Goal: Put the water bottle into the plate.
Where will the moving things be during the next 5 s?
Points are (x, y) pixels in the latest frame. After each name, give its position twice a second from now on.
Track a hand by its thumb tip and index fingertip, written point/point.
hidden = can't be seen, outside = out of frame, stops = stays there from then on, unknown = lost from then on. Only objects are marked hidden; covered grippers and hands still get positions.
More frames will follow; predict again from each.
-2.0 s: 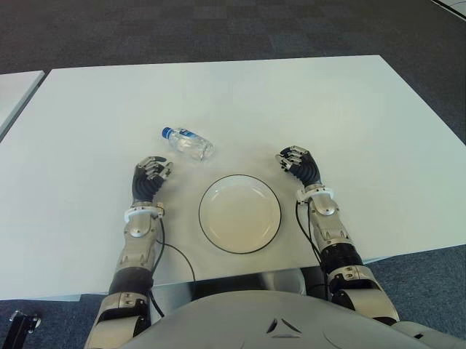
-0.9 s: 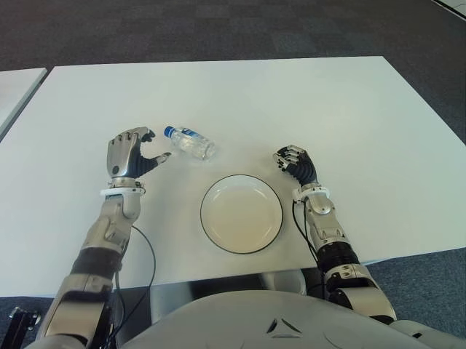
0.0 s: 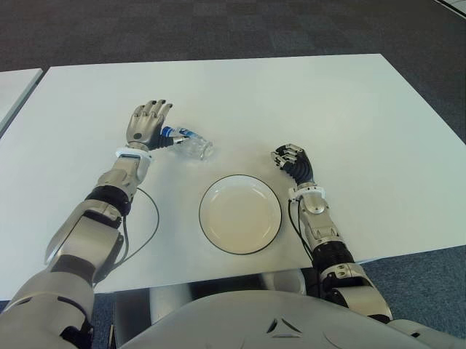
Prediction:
left robot hand: (188, 137)/(172, 105) (197, 148)/(184, 116) (194, 153)/(187, 121) (190, 154)/(189, 123) (188, 155)/(190, 125) (186, 155)/(185, 126) (185, 155)/(179, 128) (185, 155)/(177, 129) (184, 156)/(176, 129) (184, 156)/(174, 129) (184, 155)/(171, 129)

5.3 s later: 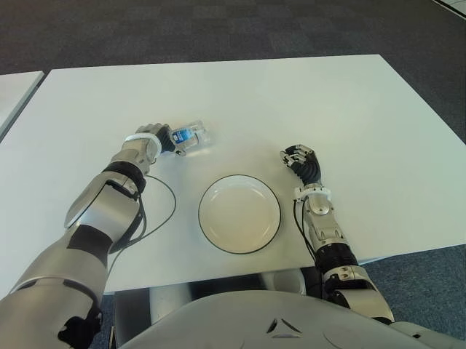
clear water bottle with blue cap: (183, 138) (183, 134) (188, 128) (201, 108) (222, 113) (241, 145) (246, 176) (244, 200) (242, 224) (245, 232) (251, 227)
white plate with dark rim: (240, 214) (240, 214) (240, 214) (240, 214) (240, 214) (240, 214) (240, 214) (240, 214) (240, 214) (247, 211) (254, 209)
left robot hand: (184, 154)/(170, 129) (185, 151)/(167, 128) (189, 146)/(172, 120) (200, 128)/(191, 96) (216, 132)/(216, 96) (230, 161)/(239, 123) (232, 186)/(247, 152) (228, 206)/(249, 177) (224, 226)/(251, 201) (227, 228)/(257, 208) (231, 221)/(265, 203)

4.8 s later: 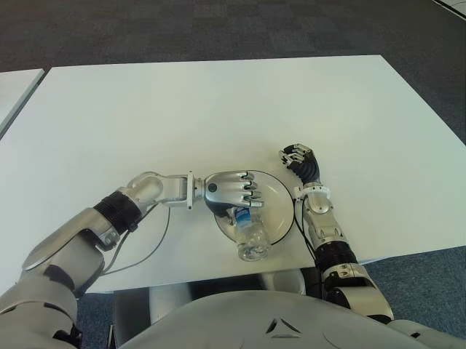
clear water bottle with blue cap: (249, 229) (255, 224) (258, 220) (259, 217) (263, 205) (265, 197) stops
left robot hand: (232, 222)/(262, 204) (229, 220)/(270, 200) (230, 218)/(269, 193) (231, 213)/(268, 185) (237, 192)/(269, 156) (244, 156)/(263, 109) (241, 131)/(247, 81) (225, 125)/(222, 80) (210, 127)/(200, 97) (197, 135)/(187, 109) (191, 140)/(173, 113)

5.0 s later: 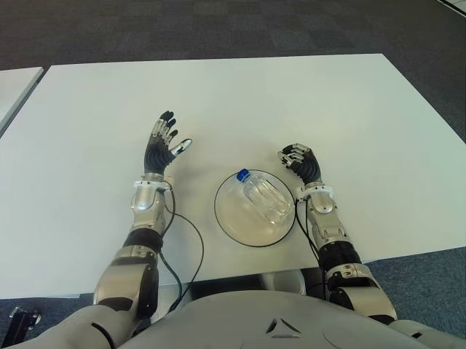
clear water bottle with blue cap: (264, 197) (264, 197) (264, 197) (264, 197) (264, 197) (264, 197) (264, 197) (262, 197) (257, 198) (253, 198) (253, 198)
white plate with dark rim: (254, 208) (254, 208) (254, 208) (254, 208) (254, 208) (254, 208) (254, 208) (252, 208) (246, 208) (242, 209) (241, 209)
left robot hand: (191, 140)/(173, 113) (188, 152)/(168, 133) (187, 159)/(170, 144) (186, 159)/(172, 149) (189, 159)/(178, 156) (188, 159)/(178, 156) (187, 158)/(181, 153) (188, 159)/(182, 156) stops

